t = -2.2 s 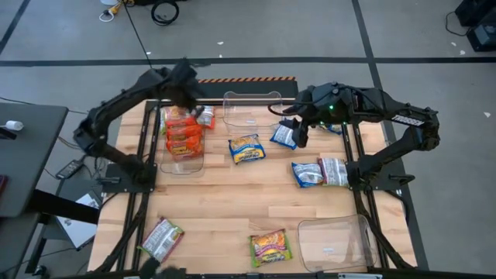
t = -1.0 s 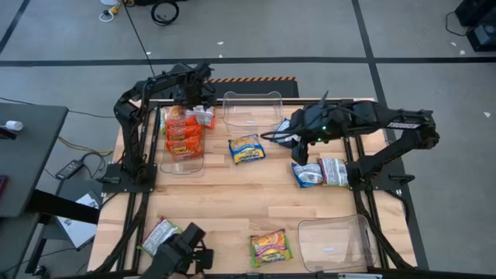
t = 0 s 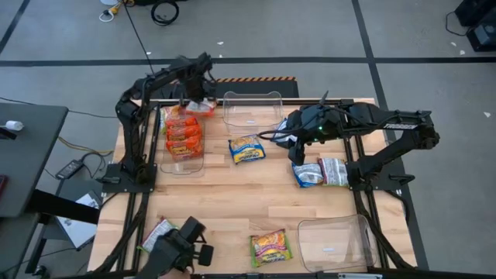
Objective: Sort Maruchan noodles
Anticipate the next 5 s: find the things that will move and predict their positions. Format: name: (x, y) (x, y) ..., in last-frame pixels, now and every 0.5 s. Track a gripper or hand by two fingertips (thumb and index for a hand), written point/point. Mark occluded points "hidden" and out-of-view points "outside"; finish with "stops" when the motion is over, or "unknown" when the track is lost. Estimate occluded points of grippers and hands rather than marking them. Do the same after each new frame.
orange noodle packet: (201, 108) (206, 97) (199, 130) (181, 163) (177, 165) (172, 168) (171, 168) stops
orange noodle packet: (184, 147) (184, 147) (184, 147) (184, 148) (182, 150) (179, 152) (179, 152) stops
clear plastic bin: (183, 145) (183, 145) (183, 145) (183, 145) (181, 147) (179, 149) (178, 150) (178, 150) (178, 151) stops
robot's left gripper: (199, 103)/(199, 103) (205, 94)/(205, 94) (200, 130)/(200, 130) (176, 162)/(176, 162) (173, 161)/(173, 161) (165, 154)/(172, 156) (166, 157)/(175, 158) (162, 156)/(169, 166) (173, 164)/(170, 175) (168, 170)/(168, 173) (168, 170)/(168, 170)
robot's right gripper: (277, 145)/(280, 133) (278, 150)/(279, 137) (282, 161)/(282, 147) (282, 159)/(282, 146) (286, 160)/(287, 147) (286, 160)/(287, 147) (286, 160)/(287, 147) (289, 162)/(290, 149) (288, 161)/(290, 149) (288, 161)/(289, 149) (281, 153)/(283, 141)

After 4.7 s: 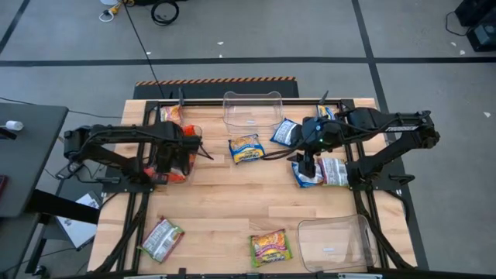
orange noodle packet: (165, 173) (171, 167) (179, 158) (178, 157) (177, 157) (176, 164) (175, 172) stops
orange noodle packet: (176, 156) (179, 153) (183, 145) (183, 145) (183, 145) (180, 151) (177, 158) stops
orange noodle packet: (178, 133) hidden hidden (184, 126) (184, 126) (181, 131) (177, 137) hidden (175, 139) stops
clear plastic bin: (176, 153) (178, 152) (182, 144) (182, 144) (182, 144) (179, 151) (176, 158) stops
robot's left gripper: (162, 172)/(162, 172) (168, 162)/(168, 162) (180, 148)/(180, 149) (175, 145)/(176, 146) (173, 153)/(173, 154) (159, 173)/(160, 174) (150, 188)/(151, 188) (206, 157)/(207, 158) (247, 160)/(250, 170) (247, 153)/(249, 165) (245, 154)/(245, 157)
robot's right gripper: (287, 160)/(289, 147) (279, 150)/(282, 139) (273, 143)/(277, 133) (274, 136)/(277, 125) (278, 151)/(279, 138) (293, 177)/(294, 164) (299, 191)/(300, 178) (297, 186)/(299, 172) (301, 173)/(304, 159) (305, 150)/(309, 137) (305, 147)/(308, 134)

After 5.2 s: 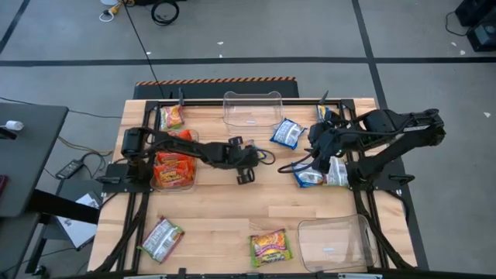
blue noodle packet: (248, 152) (250, 118) (245, 104) (238, 113) (232, 115) (229, 117) (226, 118) (225, 118) (225, 119) (236, 117) (261, 113)
robot's left gripper: (249, 159)/(249, 159) (256, 103)/(257, 103) (251, 96)/(251, 95) (236, 109)/(236, 108) (232, 106)/(232, 106) (222, 113)/(226, 115) (224, 112)/(231, 115) (233, 108)/(245, 112) (226, 112)/(238, 116) (234, 112)/(235, 112) (263, 110)/(264, 109)
robot's right gripper: (305, 150)/(308, 138) (303, 164)/(308, 152) (300, 156)/(304, 143) (299, 143)/(301, 129) (299, 140)/(300, 127) (297, 136)/(298, 123) (297, 134)/(298, 122) (296, 136)/(299, 124) stops

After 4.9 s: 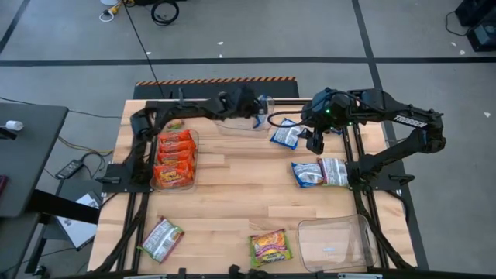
blue noodle packet: (260, 112) (268, 117) (271, 117) (272, 117) (271, 117) (271, 117) (271, 117) (271, 117) (271, 117) hidden (271, 117)
blue noodle packet: (288, 133) (288, 133) (288, 133) (288, 133) (288, 133) (288, 133) (286, 133) (278, 136) (277, 124) (278, 116) (276, 118)
robot's left gripper: (259, 108)/(259, 108) (266, 117)/(267, 117) (265, 115)/(272, 113) (262, 90)/(268, 92) (231, 104)/(235, 113) (228, 119)/(233, 129) (230, 113)/(235, 123) (246, 115)/(252, 132) (242, 101)/(244, 122) (270, 112)/(270, 133) (275, 111)/(274, 132)
robot's right gripper: (297, 137)/(300, 125) (299, 140)/(301, 129) (299, 140)/(301, 128) (295, 151)/(295, 140) (300, 145)/(296, 137) (294, 142)/(292, 134) (292, 133)/(292, 133) (285, 130)/(285, 130) (285, 117)/(285, 117) (286, 103)/(286, 103) (285, 110)/(284, 110)

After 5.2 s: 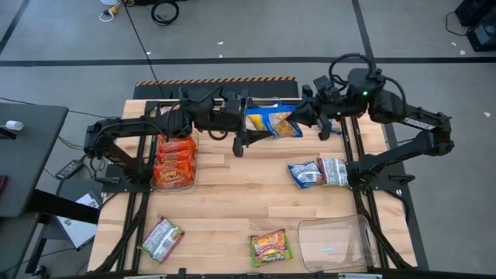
blue noodle packet: (274, 122) (266, 116) (251, 86) (236, 55) hidden hidden hidden hidden hidden hidden (238, 118)
human hand: outside outside outside (194, 255)/(200, 240) (219, 258)/(217, 240) (244, 261)/(234, 240) (245, 261)/(233, 238) (244, 263)/(234, 241) (246, 261)/(234, 239) (245, 258)/(226, 237) (244, 258)/(219, 240)
robot's left gripper: (276, 115)/(274, 133) (268, 113)/(268, 124) (246, 79)/(248, 88) (235, 52)/(237, 62) (241, 85)/(234, 89) (247, 109)/(240, 111) (235, 102)/(228, 105) (237, 111)/(229, 112) (235, 117)/(228, 117) (239, 114)/(231, 116) (238, 108)/(228, 113)
robot's right gripper: (281, 115)/(281, 114) (289, 99)/(289, 94) (317, 88)/(317, 80) (316, 81)/(319, 72) (313, 90)/(316, 82) (312, 93)/(315, 86) (312, 95)/(314, 88) (310, 103)/(311, 95) (310, 118)/(310, 108) (310, 120)/(310, 110) (311, 124)/(310, 114)

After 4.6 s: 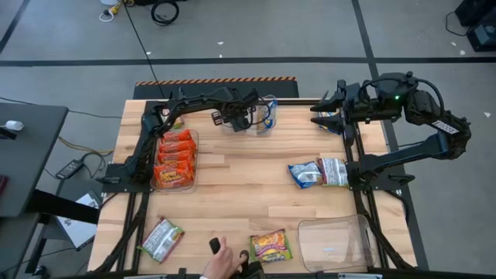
blue noodle packet: hidden (238, 118) (237, 119) (237, 119) (237, 119) (237, 119) (237, 119) (236, 119) (224, 119) stops
human hand: (245, 257)/(224, 237) (241, 260)/(216, 247) (228, 268)/(201, 272) outside outside outside outside outside outside outside outside
robot's left gripper: (240, 113)/(231, 116) (239, 107)/(228, 112) (233, 99)/(228, 111) (227, 106)/(238, 107) (229, 119)/(238, 115) (229, 115)/(237, 113) (228, 121)/(235, 118) (230, 118)/(231, 118) (218, 112)/(218, 112) (215, 119)/(218, 119) (234, 105)/(241, 105)
robot's right gripper: (310, 120)/(310, 110) (311, 124)/(310, 114) (301, 117)/(302, 108) (285, 119)/(287, 110) (286, 112)/(288, 103) (294, 113)/(296, 104) (297, 108)/(300, 99) (298, 109)/(301, 100) (300, 110)/(303, 101) (300, 110)/(303, 102) (307, 107)/(311, 99)

